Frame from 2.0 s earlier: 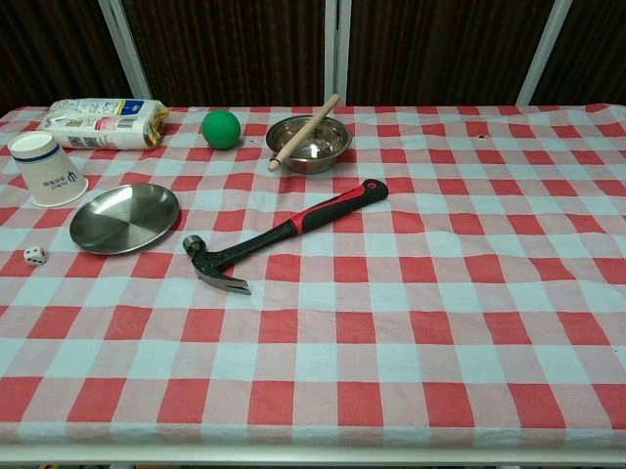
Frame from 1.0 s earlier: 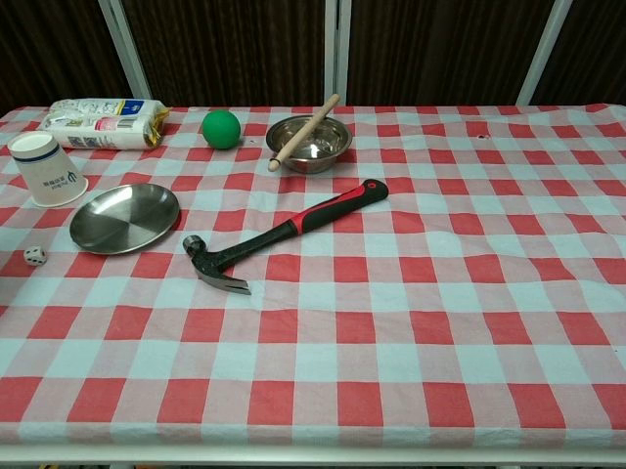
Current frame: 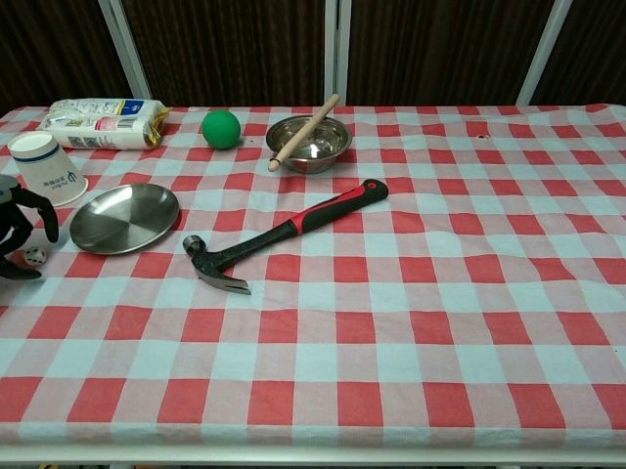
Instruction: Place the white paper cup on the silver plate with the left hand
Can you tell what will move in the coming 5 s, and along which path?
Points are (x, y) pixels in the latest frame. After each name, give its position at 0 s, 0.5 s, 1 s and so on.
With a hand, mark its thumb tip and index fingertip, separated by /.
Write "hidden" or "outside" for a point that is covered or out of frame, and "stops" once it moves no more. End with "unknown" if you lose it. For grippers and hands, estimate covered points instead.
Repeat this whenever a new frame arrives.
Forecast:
white die: (35, 256) (35, 253) (35, 236) (96, 203) (135, 212) (138, 205) stops
white paper cup: (48, 170) (48, 170) (48, 170) (48, 170) (48, 170) (48, 170) (54, 169) (64, 168) (67, 168) (69, 164) (86, 164)
left robot hand: (39, 275)/(53, 240) (38, 261)/(45, 243) (41, 243)/(45, 228) (100, 209)/(105, 195) (115, 228)/(129, 188) outside (35, 183)/(29, 125) (34, 179)/(30, 122) (49, 174)/(46, 120) (62, 165)/(58, 121) (80, 162)/(73, 127)

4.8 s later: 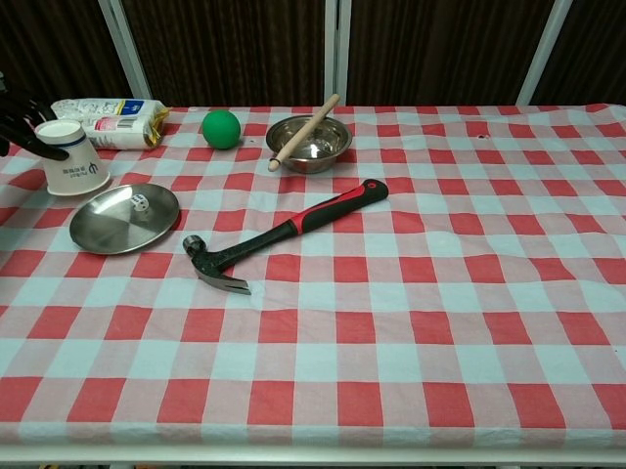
white paper cup: (71, 158) (107, 172) (131, 186) (131, 200) (126, 204) (116, 196) (114, 200) (122, 211) (117, 206) (113, 203) (116, 209)
silver plate: (124, 219) (124, 219) (125, 219) (126, 220) (126, 218) (123, 212) (130, 222) (134, 229) (127, 227) (123, 226) (120, 224)
left robot hand: (66, 156)/(59, 123) (100, 172)/(95, 133) (122, 187)/(120, 146) (120, 202)/(121, 160) (115, 207)/(117, 164) (106, 199)/(104, 157) (104, 203)/(104, 161) (110, 214)/(113, 170) (104, 209)/(106, 166) (100, 207)/(102, 162) (104, 213)/(108, 168)

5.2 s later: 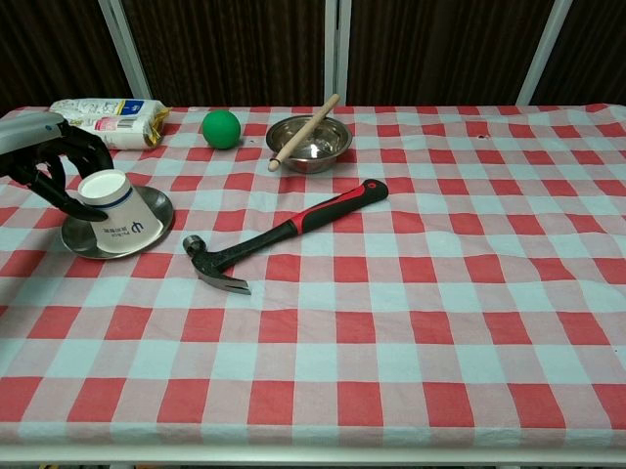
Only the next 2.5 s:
white paper cup: (118, 212) (107, 200) (103, 197) (90, 175) (73, 157) (76, 168)
left robot hand: (106, 217)/(111, 171) (95, 205)/(96, 161) (92, 201)/(92, 158) (80, 179)/(75, 136) (52, 153)/(44, 113) (37, 153)/(30, 113)

